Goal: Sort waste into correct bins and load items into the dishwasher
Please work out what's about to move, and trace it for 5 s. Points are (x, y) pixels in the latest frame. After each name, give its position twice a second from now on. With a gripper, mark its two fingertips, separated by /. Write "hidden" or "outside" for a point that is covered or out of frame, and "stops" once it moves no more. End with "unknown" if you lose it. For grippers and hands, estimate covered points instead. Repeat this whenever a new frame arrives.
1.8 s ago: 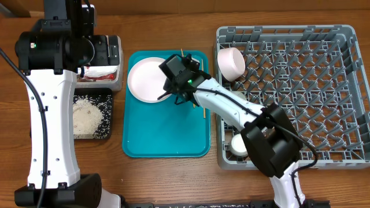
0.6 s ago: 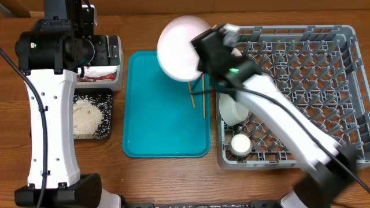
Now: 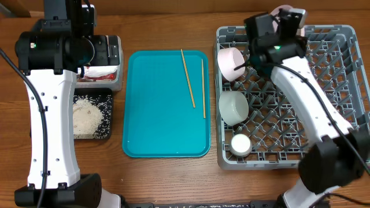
pink plate: (277, 37) (271, 50) (267, 58) stops
wooden chopstick: (188, 79) (188, 79) (188, 79) (188, 79) (187, 79) (185, 83) (189, 86) (215, 87) (241, 93) (261, 114) (263, 127)
robot's right gripper: (303, 45)/(303, 45) (269, 55)/(298, 56) (252, 27)/(288, 32) (187, 49)/(211, 50) (181, 68)/(201, 69) (184, 80)/(195, 81) (186, 93)/(186, 93) (198, 75)/(198, 75) (244, 84)/(244, 84) (271, 113)/(271, 113) (263, 122)/(277, 120)

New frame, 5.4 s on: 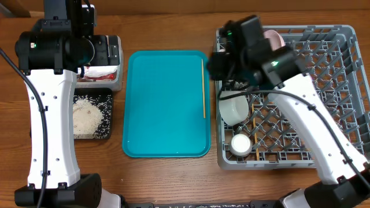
wooden chopstick: (203, 88) (203, 88) (203, 88) (219, 92) (244, 97) (269, 103) (271, 115) (268, 128) stops
robot's right gripper: (208, 68)/(221, 67) (184, 79)/(195, 79) (196, 88)/(205, 88) (194, 97)/(198, 97) (201, 82)/(201, 82) (274, 99)/(274, 99) (271, 118)/(283, 119) (269, 98)/(286, 102) (282, 103)/(289, 105) (281, 100)/(293, 103) (271, 96)/(289, 101)

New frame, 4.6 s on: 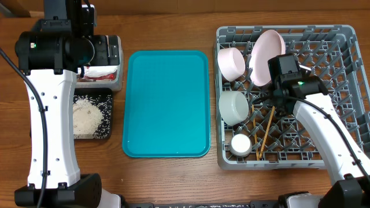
wooden chopstick: (267, 131) (267, 131) (266, 131) (258, 132) stops
robot's left gripper: (78, 54)/(114, 52) (78, 54)/(114, 52) (78, 54)/(114, 52) (78, 54)/(114, 52) (78, 54)/(114, 52) (78, 54)/(115, 52) (78, 54)/(115, 52) (78, 54)/(115, 52) (78, 54)/(115, 52) (78, 54)/(115, 52) (77, 68)/(114, 66)
robot's right gripper: (278, 99)/(294, 104) (269, 95)/(287, 100) (259, 96)/(277, 100) (255, 101)/(273, 104) (284, 101)/(322, 105) (297, 95)/(336, 100) (272, 112)/(303, 110) (266, 117)/(296, 114) stops

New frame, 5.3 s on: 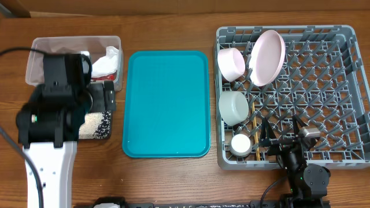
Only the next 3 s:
robot's left gripper: (69, 94)/(107, 91) (75, 88)/(112, 85) (93, 118)/(126, 117) (96, 123)/(128, 123) stops

